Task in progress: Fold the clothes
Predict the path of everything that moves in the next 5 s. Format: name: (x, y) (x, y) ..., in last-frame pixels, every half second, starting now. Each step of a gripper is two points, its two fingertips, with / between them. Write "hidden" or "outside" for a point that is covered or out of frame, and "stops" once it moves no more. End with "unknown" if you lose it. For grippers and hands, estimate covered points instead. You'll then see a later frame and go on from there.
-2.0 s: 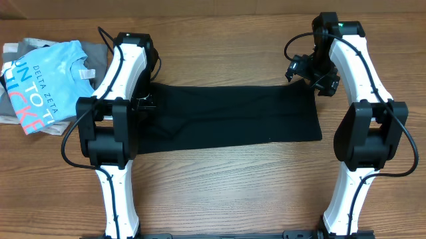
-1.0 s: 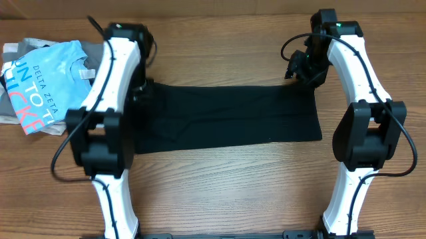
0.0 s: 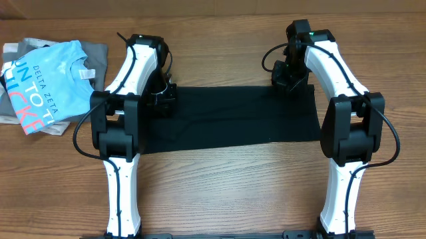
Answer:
black t-shirt: (220, 117) (221, 118) (221, 119) (219, 119) (219, 119) (219, 119) (219, 119) (219, 119) (219, 119) (217, 123) (215, 126)
robot's left gripper: (166, 116)/(167, 116) (160, 117)/(163, 117) (148, 123)/(157, 123) (137, 124)/(137, 124) (154, 117)/(154, 117) (134, 129)/(143, 129) (107, 117)/(119, 116) (153, 113)/(155, 113) (150, 129)/(150, 129) (144, 135)/(144, 135) (134, 135)/(134, 134)
robot's right gripper: (278, 90)/(279, 90) (281, 106)/(281, 106) (298, 117)/(302, 118) (309, 111)/(309, 111) (304, 105)/(304, 105) (300, 108)/(304, 109) (300, 107)/(304, 108) (297, 106)/(301, 107) (299, 110)/(299, 110) (309, 115)/(309, 115) (319, 120)/(319, 120)

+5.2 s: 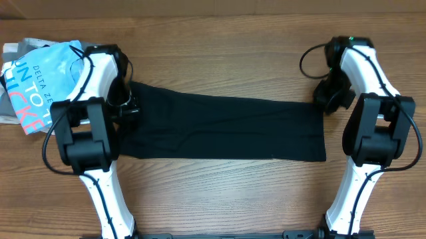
black t-shirt: (215, 127) (215, 127) (215, 127) (215, 127) (215, 127) (215, 127) (215, 127) (215, 127) (220, 127) (235, 126) (233, 124)
robot's left gripper: (128, 128)/(130, 127) (108, 115)/(134, 106) (98, 95)/(129, 83) (92, 92)/(128, 79) stops
robot's right gripper: (330, 113)/(330, 113) (342, 100)/(363, 112) (341, 99)/(352, 113) (350, 89)/(368, 103) (326, 117)/(351, 135) (313, 121)/(336, 137) (307, 123)/(329, 138) (304, 128)/(316, 138) (306, 132)/(307, 132) (336, 127)/(337, 127) (308, 119)/(308, 120)

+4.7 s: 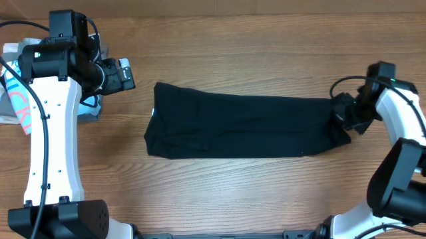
black t-shirt: (242, 125) (226, 124) stops
robot's right gripper: (333, 122)/(334, 122) (293, 121)/(294, 121) (287, 122)/(295, 125) (276, 119)/(284, 122) (295, 101)/(295, 101) (273, 111)/(273, 111) (268, 122)/(268, 122) (297, 91)/(297, 91) (278, 101)/(278, 101) (278, 102)/(279, 103) (283, 117)/(286, 118)

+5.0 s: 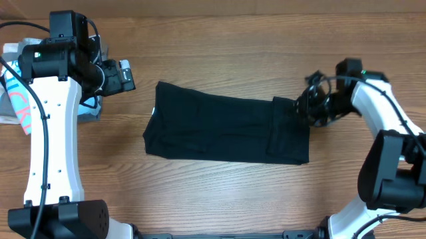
black t-shirt: (225, 127) (225, 127) (230, 129) (230, 129) (230, 129) (224, 127) (231, 127) (238, 126) (223, 127) (212, 126) (207, 125)
robot's right gripper: (283, 117)/(286, 118) (280, 153)/(280, 153) (295, 144)/(295, 144) (324, 113)/(348, 131) (311, 127)/(324, 138) (293, 127)/(305, 136) (298, 132)/(299, 132) (314, 124)/(314, 124) (284, 125)/(284, 125) (274, 115)/(274, 115) (254, 120)/(254, 120)

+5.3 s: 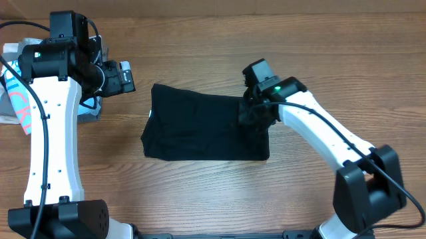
robot's left gripper: (94, 95)/(130, 85) (94, 96)/(130, 86) (94, 96)/(130, 86) (94, 97)/(131, 86) (94, 97)/(131, 87) (94, 98)/(131, 88) (94, 98)/(131, 87) (94, 98)/(131, 87) (98, 93)/(133, 84) (119, 106)/(141, 96) (133, 110)/(152, 101)
robot's right gripper: (244, 120)/(244, 120) (231, 122)/(244, 123) (246, 95)/(246, 95) (221, 105)/(222, 105) (227, 105)/(228, 106) (232, 100)/(236, 104) (220, 145)/(223, 147) (224, 150)/(227, 152) (216, 107)/(230, 110) (232, 106)/(247, 112) (233, 107)/(250, 111)

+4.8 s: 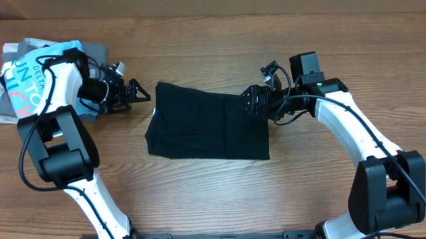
black t-shirt: (207, 123) (207, 123) (207, 123) (209, 124) (198, 124) (179, 125) (161, 123) (170, 120) (188, 124) (196, 127) (200, 129)
robot's left gripper: (132, 109)/(150, 98) (135, 115)/(153, 105) (143, 112)/(163, 105) (165, 113)/(184, 108) (179, 115)/(182, 115) (167, 121)/(167, 121) (126, 107)/(126, 107) (161, 96)/(161, 96) (194, 104)/(195, 104) (202, 107)/(207, 108) (223, 116)/(232, 118)
robot's right gripper: (233, 107)/(249, 111) (233, 107)/(250, 111) (233, 106)/(250, 110) (233, 106)/(250, 110) (233, 106)/(250, 110) (235, 109)/(254, 114) (241, 106)/(264, 111) (244, 108)/(267, 114) (245, 112)/(266, 119) stops

